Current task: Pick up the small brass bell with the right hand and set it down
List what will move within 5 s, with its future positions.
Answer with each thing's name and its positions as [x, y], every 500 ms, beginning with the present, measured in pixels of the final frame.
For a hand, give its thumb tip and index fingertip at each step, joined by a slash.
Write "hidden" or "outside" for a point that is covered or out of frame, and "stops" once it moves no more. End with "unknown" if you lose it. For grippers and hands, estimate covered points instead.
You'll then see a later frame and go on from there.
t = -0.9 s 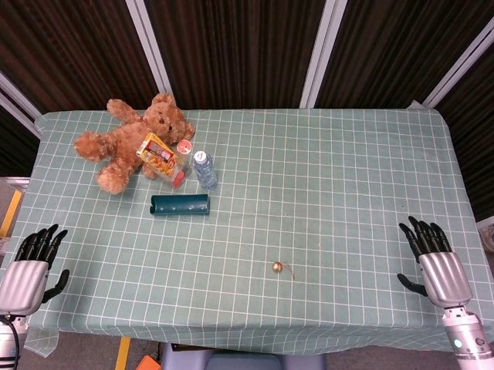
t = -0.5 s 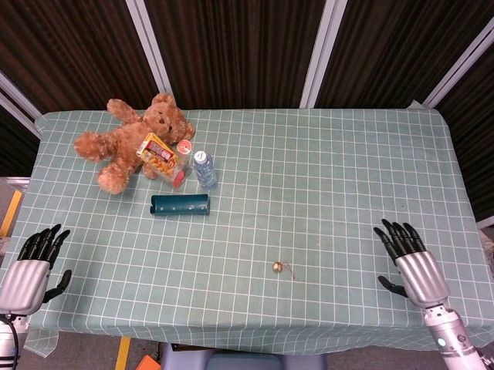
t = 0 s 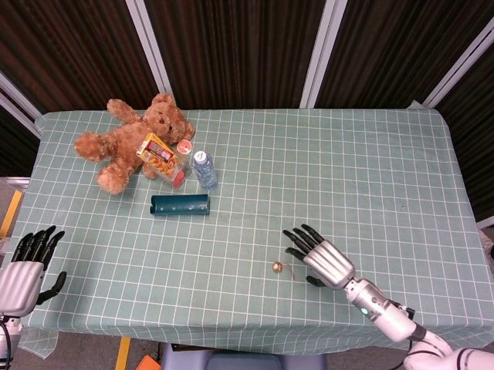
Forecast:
small brass bell: [278, 267] [278, 267] [278, 267] [277, 267] [276, 267] [271, 267] [265, 265] stops
right robot hand: [306, 278]/[286, 251] [285, 271]/[276, 261] [280, 269]/[276, 263] [279, 267]/[276, 263] [278, 265]/[275, 262] [272, 264]/[271, 262] [269, 262]/[267, 260] [268, 261]/[267, 258] [264, 262]/[262, 259] stops

